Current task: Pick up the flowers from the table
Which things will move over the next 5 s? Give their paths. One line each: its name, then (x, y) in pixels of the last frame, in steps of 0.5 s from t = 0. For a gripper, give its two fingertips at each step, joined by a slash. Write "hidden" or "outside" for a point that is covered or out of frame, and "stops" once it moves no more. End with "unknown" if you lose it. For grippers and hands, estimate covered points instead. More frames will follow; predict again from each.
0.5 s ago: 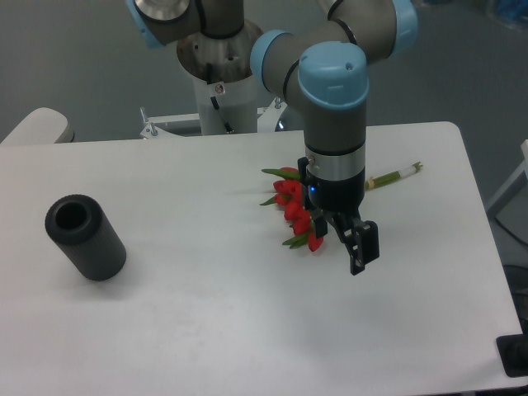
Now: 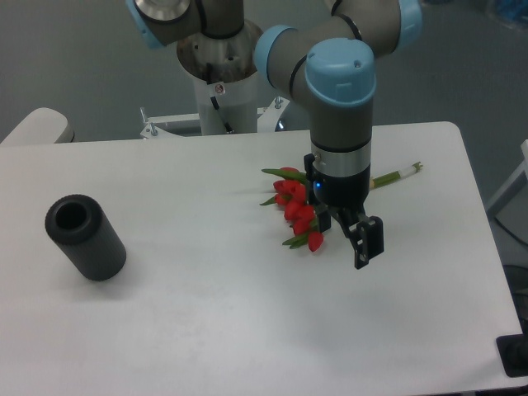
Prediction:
bouquet of red tulips: (318, 200) (318, 200) (318, 200) (318, 200) (318, 200) (318, 200) (319, 200) (319, 199) (324, 203) (310, 220) (293, 238)
gripper: (359, 267)/(325, 233) (374, 243)/(338, 213) (389, 218)/(353, 190) (375, 207)/(344, 178) (363, 205)/(339, 174) (350, 202)/(326, 171) (342, 209)/(318, 179) (335, 205)/(321, 187) (338, 203)/(329, 192) (336, 220)/(327, 209) (323, 244)/(311, 234)

